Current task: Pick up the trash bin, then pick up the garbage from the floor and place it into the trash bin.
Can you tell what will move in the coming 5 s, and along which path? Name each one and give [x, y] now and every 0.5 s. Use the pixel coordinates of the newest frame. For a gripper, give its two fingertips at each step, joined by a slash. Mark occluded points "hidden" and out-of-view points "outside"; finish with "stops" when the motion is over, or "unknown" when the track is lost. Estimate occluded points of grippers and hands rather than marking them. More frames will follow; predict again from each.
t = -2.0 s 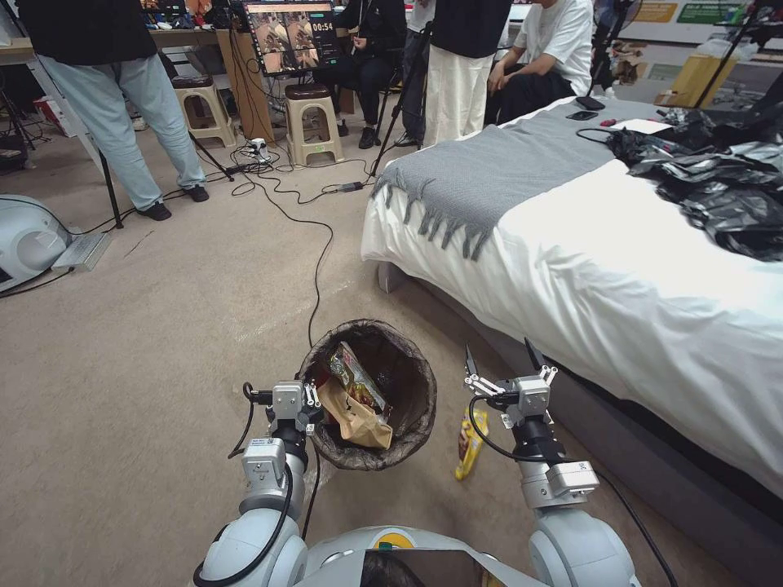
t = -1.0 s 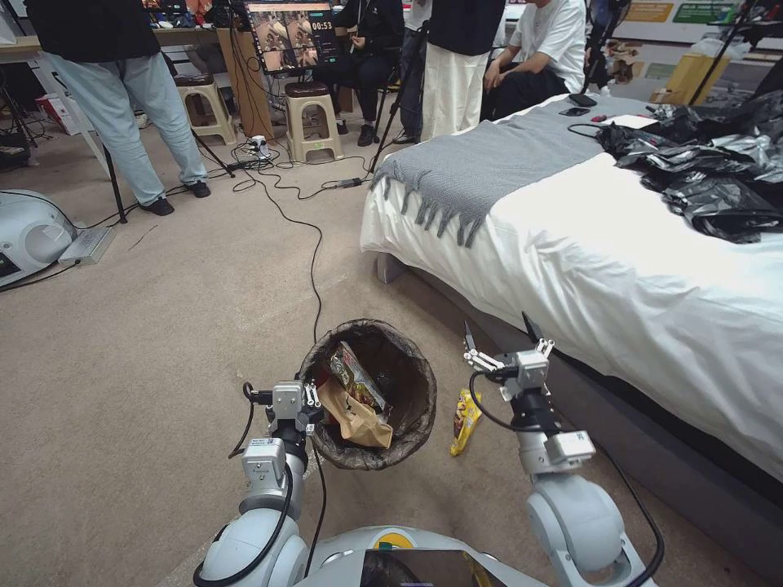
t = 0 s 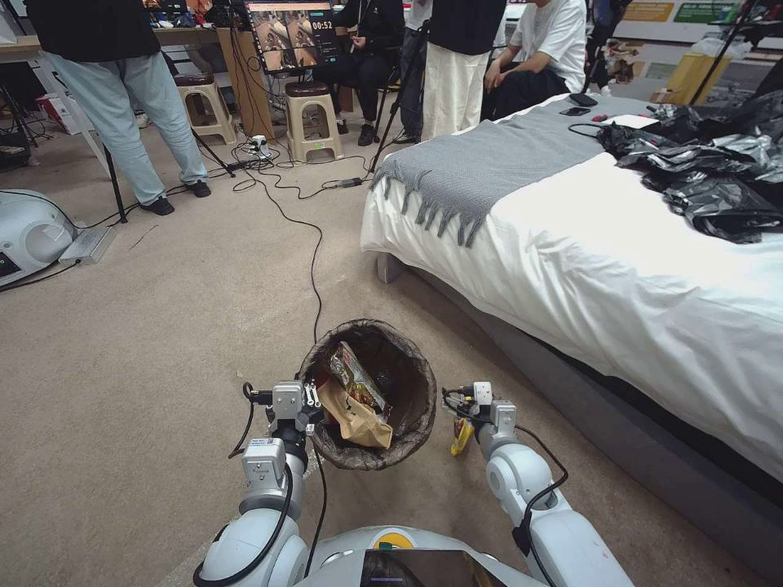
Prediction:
yellow snack bag: [466, 422] [466, 422] [466, 422] [465, 422] [465, 408] [461, 378] [429, 320] [372, 326] [353, 361] [368, 373] [375, 379]
robot's right gripper: [480, 392]/[442, 391] [477, 412]/[441, 412] [476, 416]/[450, 417] [466, 412]/[460, 412] [465, 409]/[465, 409] [463, 390]/[463, 390] [456, 328]/[456, 328] [395, 322]/[395, 322] [357, 365]/[357, 365] [365, 365]/[359, 371] [377, 359]/[354, 384]

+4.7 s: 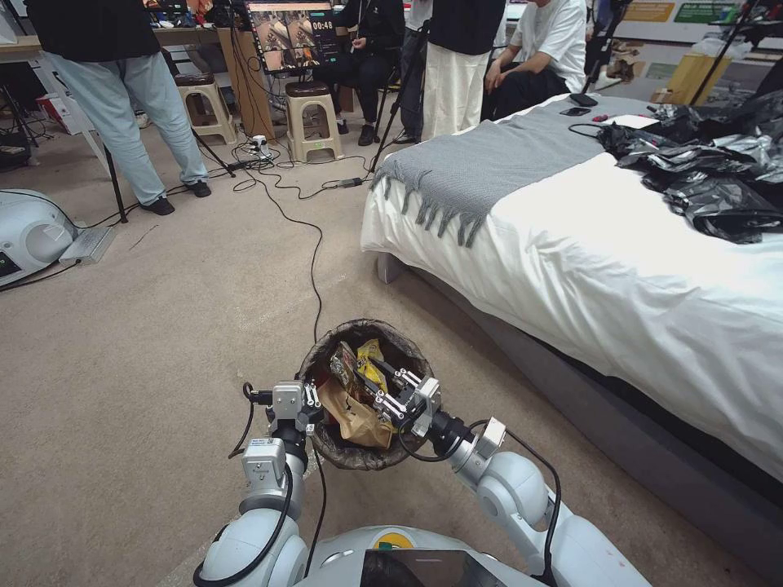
trash bin with dark liner: [367, 395] [367, 395] [367, 395] [367, 395] [367, 395] [367, 395] [367, 395] [367, 395] [367, 395] [363, 394] [332, 385]
yellow snack bag: [374, 378] [376, 380] [377, 382] [378, 384] [378, 384] [378, 384] [378, 384] [378, 384] [378, 384] [374, 382] [346, 370]
robot's left gripper: [311, 364]/[312, 364] [311, 364]/[312, 364] [311, 364]/[312, 364] [311, 364]/[312, 364] [311, 364]/[312, 364] [311, 364]/[312, 364] [311, 364]/[312, 364] [311, 364]/[312, 364] [311, 364]/[312, 364] [312, 364]/[312, 364] [280, 369]/[281, 369]
robot's right gripper: [371, 362]/[357, 377] [383, 355]/[352, 390] [411, 314]/[366, 353] [508, 337]/[451, 344] [512, 336]/[455, 342] [516, 333]/[459, 339] [513, 334]/[457, 341] stops

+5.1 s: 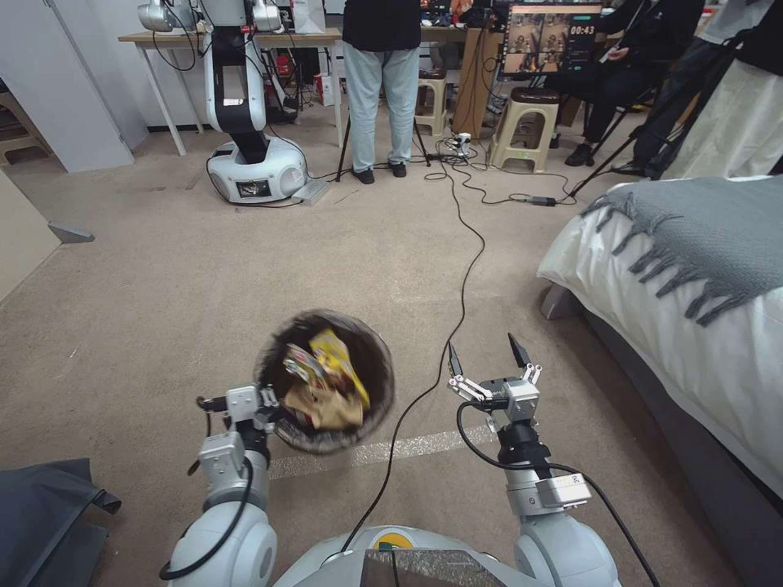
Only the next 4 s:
trash bin with dark liner: [324, 383] [321, 396] [327, 412] [321, 418] [319, 411] [318, 404] [317, 396] stops
yellow snack bag: [339, 367] [330, 384] [338, 402] [335, 408] [336, 404] [338, 399] stops
robot's left gripper: [270, 370]/[271, 370] [264, 380]/[264, 380] [274, 399]/[275, 399] [273, 407]/[279, 406] [264, 411]/[297, 400] [254, 400]/[302, 386] [247, 369]/[304, 366] stops
robot's right gripper: [508, 337]/[452, 345] [507, 337]/[451, 345] [506, 338]/[450, 347] [505, 338]/[448, 348] [504, 339]/[447, 349] [501, 340]/[444, 351] [518, 336]/[460, 342] stops

